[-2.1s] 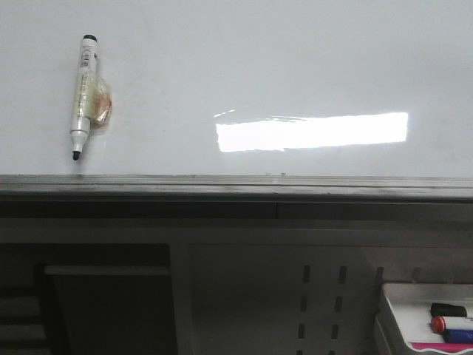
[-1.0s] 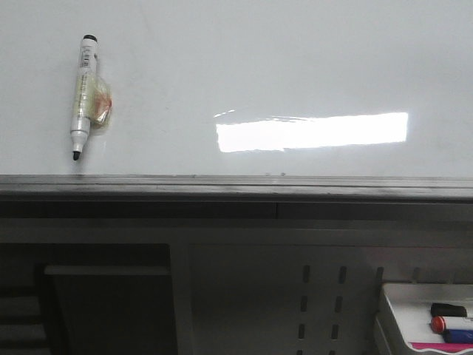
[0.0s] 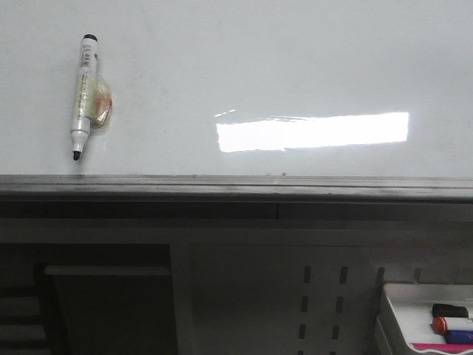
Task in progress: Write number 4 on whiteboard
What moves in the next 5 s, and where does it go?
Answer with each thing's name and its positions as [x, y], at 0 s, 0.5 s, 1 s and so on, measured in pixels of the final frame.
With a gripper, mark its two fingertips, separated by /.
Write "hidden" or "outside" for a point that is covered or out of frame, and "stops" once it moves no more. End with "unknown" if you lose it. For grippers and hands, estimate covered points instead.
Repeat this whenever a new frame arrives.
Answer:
white marker with taped red magnet: [86, 98] [86, 98] [86, 98] [86, 98] [86, 98] [86, 98] [128, 79] [169, 68] [189, 71] [200, 65] [205, 52]
left gripper: outside outside outside outside [96, 114]/[83, 105] [100, 122]/[87, 113] [129, 119]/[116, 105] [153, 117]/[140, 94] [164, 124]/[151, 90] [140, 108]/[128, 77] [92, 76]/[82, 58]
right gripper: outside outside outside outside outside outside outside outside [229, 35]/[275, 38] [228, 32]/[268, 35] [226, 27]/[255, 31]

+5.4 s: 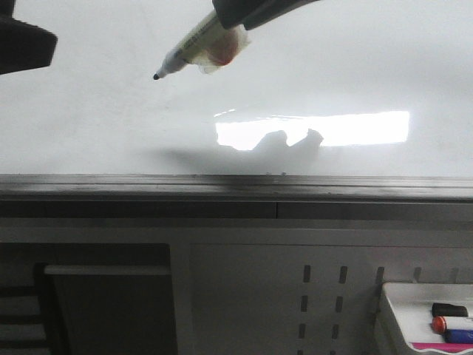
white marker with taped red magnet: [210, 41] [211, 47] [201, 92] [209, 94] [217, 97] [202, 117] [134, 108] [133, 96] [86, 94] [95, 95] [95, 95]
left gripper: [55, 51]/[46, 43] [24, 36]/[15, 31] [24, 36]/[15, 31] [24, 37]/[15, 32] [24, 38]/[15, 32] [50, 67]/[37, 52] [135, 155]/[106, 109] [132, 145]/[107, 115] [97, 137]/[100, 79] [123, 126]/[123, 55] outside
right gripper: [224, 24]/[245, 27] [214, 33]/[236, 36] [205, 78]/[227, 81] [214, 77]/[236, 81] [224, 76]/[245, 80] [208, 96]/[231, 99] [140, 79]/[169, 82] [137, 65]/[167, 70] [164, 16]/[222, 17] [167, 17]/[223, 18] outside

